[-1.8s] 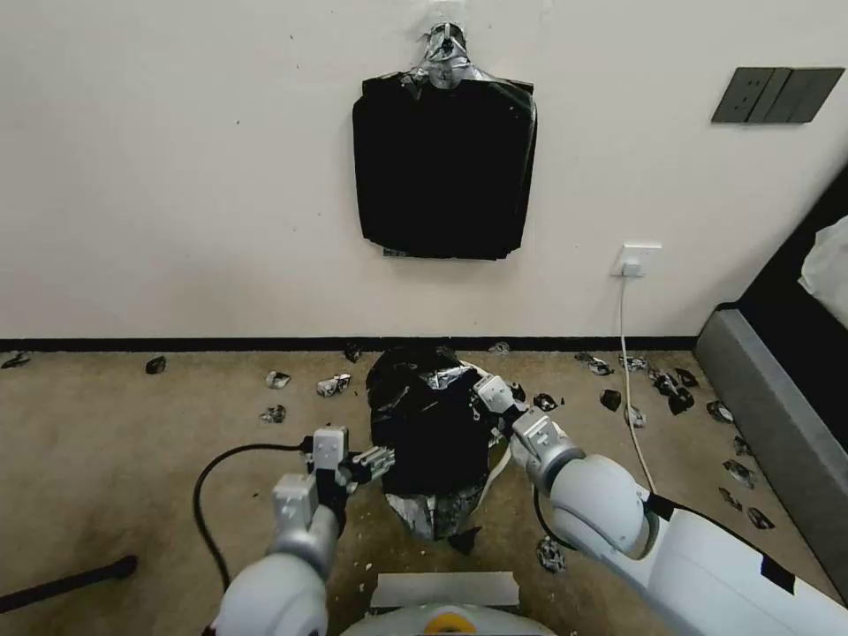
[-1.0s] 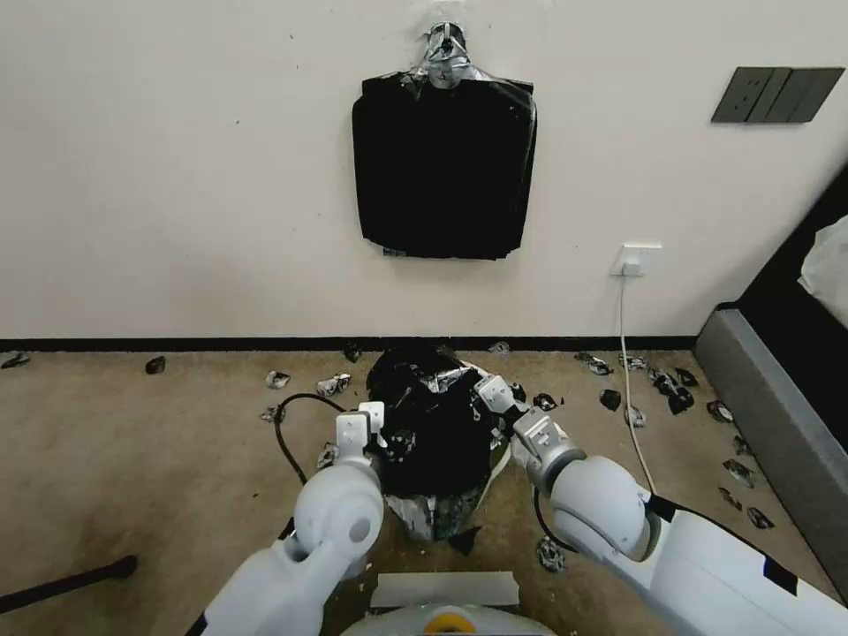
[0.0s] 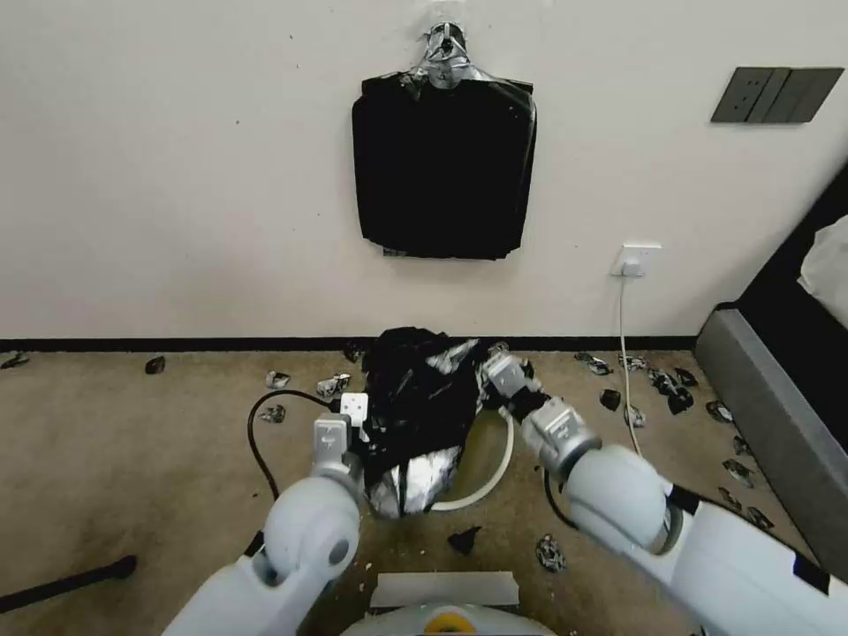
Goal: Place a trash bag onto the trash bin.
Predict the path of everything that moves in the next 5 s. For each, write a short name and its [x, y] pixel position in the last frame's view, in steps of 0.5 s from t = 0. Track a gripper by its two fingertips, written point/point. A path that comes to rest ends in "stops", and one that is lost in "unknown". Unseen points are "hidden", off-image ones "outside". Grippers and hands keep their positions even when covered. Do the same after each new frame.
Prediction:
black and silver trash bag: [420, 419] [445, 368] [431, 359] [413, 369] [396, 367] [379, 360] [385, 364] [401, 369] [414, 373] [425, 376] [422, 375]
white round trash bin: [441, 436] [449, 417] [422, 394] [406, 391] [392, 383] [374, 375] [378, 378] [395, 384] [406, 390] [414, 395] [413, 388]
robot's left gripper: [373, 411]/[375, 411] [384, 368]/[386, 369] [352, 329]/[354, 329] [338, 349]/[341, 348] [323, 361]/[326, 360] [302, 362]/[304, 362] [307, 374]/[310, 373] [326, 374]/[328, 374] [338, 373]/[340, 373] [346, 374]/[349, 373] [346, 370]/[348, 369]
robot's right gripper: [468, 346]/[467, 346] [506, 318]/[506, 318] [512, 379]/[512, 379] [475, 389]/[473, 391] [503, 365]/[478, 391] [530, 354]/[488, 407] [483, 354]/[441, 427] [461, 375]/[440, 447] [457, 405]/[451, 449] [459, 422]/[457, 438] [436, 445]/[436, 446]

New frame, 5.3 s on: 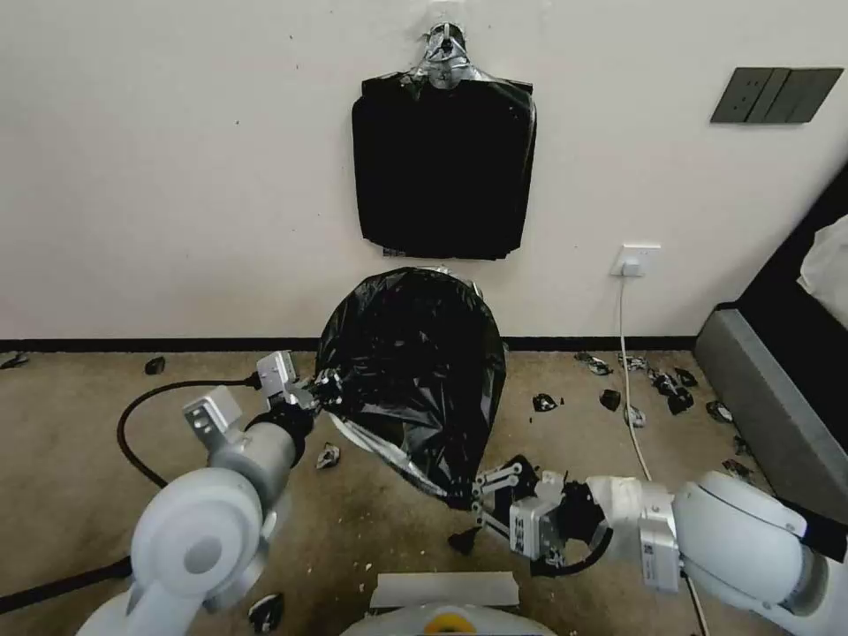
black and silver trash bag: [413, 376] [418, 385] [414, 386] [404, 379] [399, 374] [423, 380] [458, 400] [469, 420] [471, 422] [472, 424] [476, 428]
white round trash bin: [409, 379] [416, 393] [413, 395] [403, 387] [398, 381] [423, 387] [457, 407] [468, 426] [469, 428] [470, 429] [475, 432]
robot's left gripper: [342, 364]/[344, 363] [351, 386]/[353, 385] [349, 396]/[351, 395] [336, 386]/[338, 384] [323, 377]/[325, 377] [332, 376]/[334, 375] [393, 390]/[395, 390] [401, 398]/[403, 398] stops
robot's right gripper: [429, 490]/[429, 490] [436, 479]/[436, 480] [449, 480]/[449, 481] [458, 472]/[451, 507] [486, 423]/[455, 488] [495, 438]/[472, 461] [482, 422]/[482, 422] [453, 411]/[453, 411] [446, 417]/[445, 417] [450, 411]/[450, 411] [455, 412]/[455, 412]

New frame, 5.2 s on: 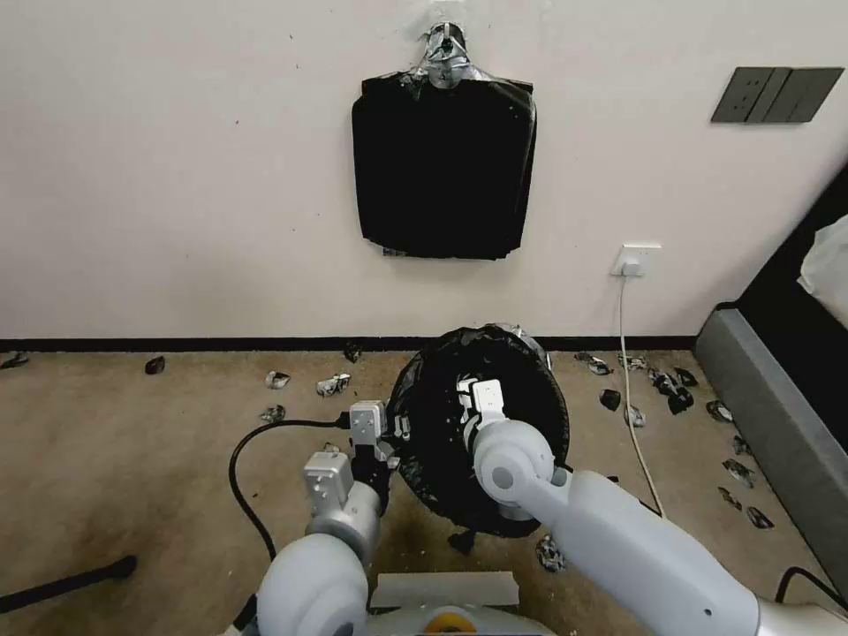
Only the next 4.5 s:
black and silver trash bag: [478, 429] [481, 429] [482, 428] [477, 426] [462, 435] [452, 448] [453, 442] stops
white round trash bin: [477, 433] [479, 433] [480, 433] [473, 431] [459, 438] [451, 450] [451, 446] stops
robot's left gripper: [403, 399]/[406, 399] [404, 399]/[407, 399] [407, 404]/[409, 404] [402, 406]/[404, 406] [392, 431]/[394, 431] [388, 440]/[390, 440] [380, 445]/[403, 440] [330, 379]/[386, 381] [228, 400]/[300, 398] [224, 412]/[298, 408]
robot's right gripper: [457, 412]/[457, 412] [459, 414]/[459, 414] [462, 418]/[462, 418] [468, 416]/[467, 416] [470, 430]/[440, 443] [497, 441]/[444, 467] [501, 441]/[446, 465] [544, 366]/[486, 378] [641, 383]/[570, 387] [644, 397]/[573, 399]

